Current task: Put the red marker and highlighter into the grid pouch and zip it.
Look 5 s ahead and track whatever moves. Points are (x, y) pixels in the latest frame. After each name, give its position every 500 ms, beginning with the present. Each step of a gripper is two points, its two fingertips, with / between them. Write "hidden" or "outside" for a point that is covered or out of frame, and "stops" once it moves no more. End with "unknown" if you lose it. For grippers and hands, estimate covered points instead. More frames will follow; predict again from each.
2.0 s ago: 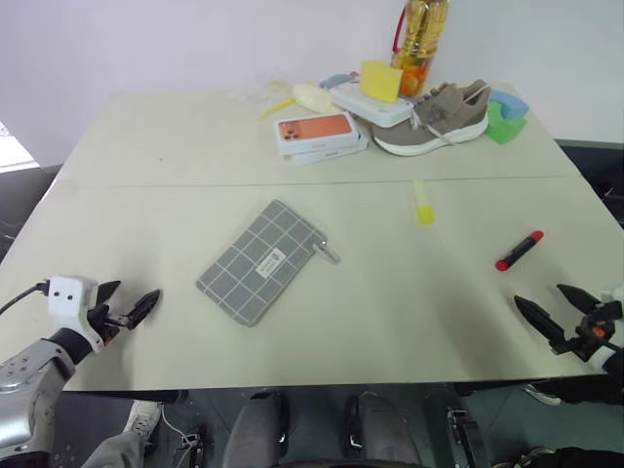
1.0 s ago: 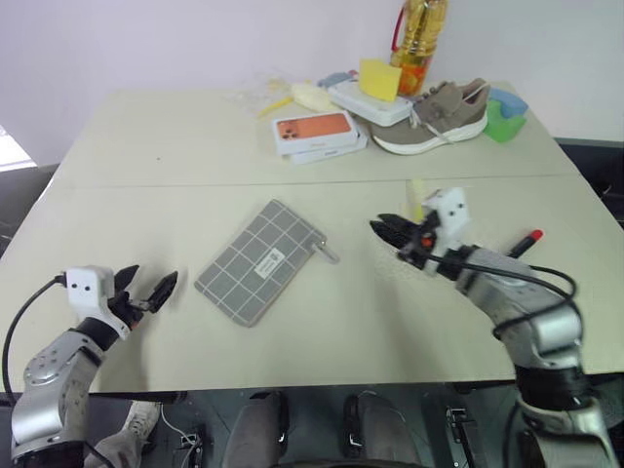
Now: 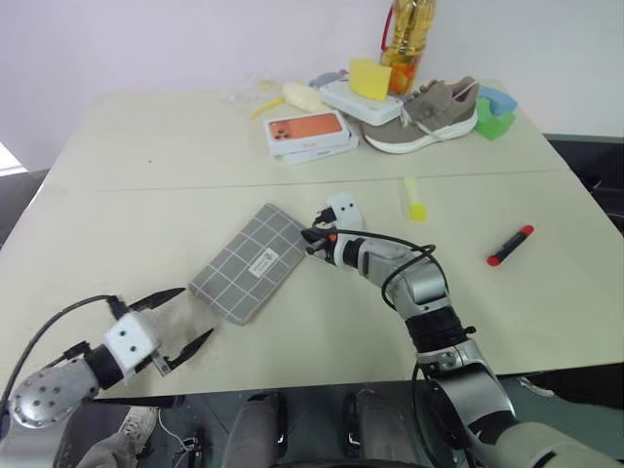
gray grid pouch: (253, 264) (253, 265) (253, 261) (256, 248) (272, 232) (285, 232) (295, 229) (309, 222) (323, 213) (306, 208) (297, 212)
left gripper: (186, 289)/(215, 328) (223, 274)/(236, 318) (242, 271)/(243, 305) (245, 271)/(240, 282) (253, 254)/(254, 261) (261, 254)/(263, 262) (269, 252)/(271, 259) (285, 243)/(287, 251) (299, 230)/(300, 238) (286, 227)/(289, 234) (281, 233)/(284, 240)
right gripper: (300, 232)/(305, 229) (302, 232)/(306, 230) (306, 231)/(310, 228) (315, 228)/(326, 221) (331, 230)/(363, 209) (326, 224)/(351, 210) (327, 226)/(332, 223) (308, 241)/(312, 237) (303, 245)/(311, 237) (357, 226)/(379, 202) (405, 210)/(426, 203)

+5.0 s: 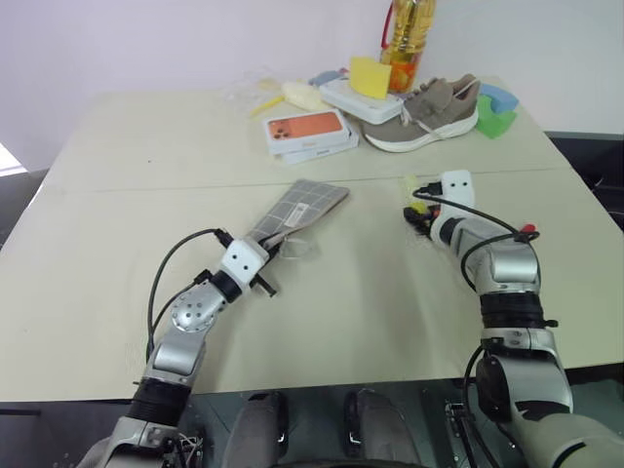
gray grid pouch: (297, 212) (305, 208) (313, 205) (319, 202) (329, 221) (339, 235) (341, 228) (343, 220) (343, 215) stops
yellow highlighter: (414, 199) (402, 202) (389, 205) (379, 208) (378, 234) (371, 253) (357, 238) (343, 223) (341, 217) stops
red and black marker: (511, 246) (514, 247) (516, 248) (519, 249) (519, 249) (519, 249) (521, 251) (523, 253) (519, 242) (410, 228) (381, 250)
left gripper: (281, 233)/(284, 240) (284, 231)/(288, 237) (287, 230)/(292, 235) (290, 228)/(295, 233) (298, 242)/(300, 249) (307, 256)/(307, 264) (307, 247)/(309, 255) (306, 239)/(311, 246) (309, 232)/(313, 240) (304, 230)/(307, 237) (304, 230)/(307, 237)
right gripper: (405, 210)/(426, 203) (398, 216)/(416, 207) (391, 222)/(406, 210) (386, 227)/(398, 214) (387, 250)/(396, 234) (392, 268)/(402, 250) (445, 259)/(468, 242) (498, 251)/(533, 234) (510, 257)/(523, 255) (425, 252)/(434, 240) (399, 269)/(407, 256)

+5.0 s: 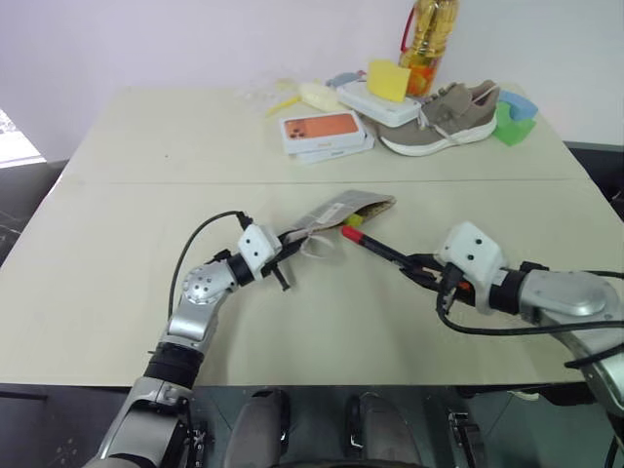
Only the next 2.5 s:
gray grid pouch: (339, 214) (347, 219) (362, 240) (363, 230) (360, 215) (362, 215)
yellow highlighter: (337, 214) (350, 217) (378, 239) (381, 228) (375, 212) (376, 211)
red and black marker: (381, 250) (388, 248) (378, 254) (366, 236) (362, 215) (363, 215)
left gripper: (304, 230)/(307, 237) (311, 236)/(315, 245) (331, 256)/(330, 266) (321, 243)/(325, 252) (316, 227)/(322, 234) (318, 228)/(325, 235)
right gripper: (399, 269)/(407, 256) (404, 266)/(410, 254) (392, 263)/(397, 252) (381, 254)/(400, 218) (325, 256)/(351, 228) (377, 224)/(385, 215)

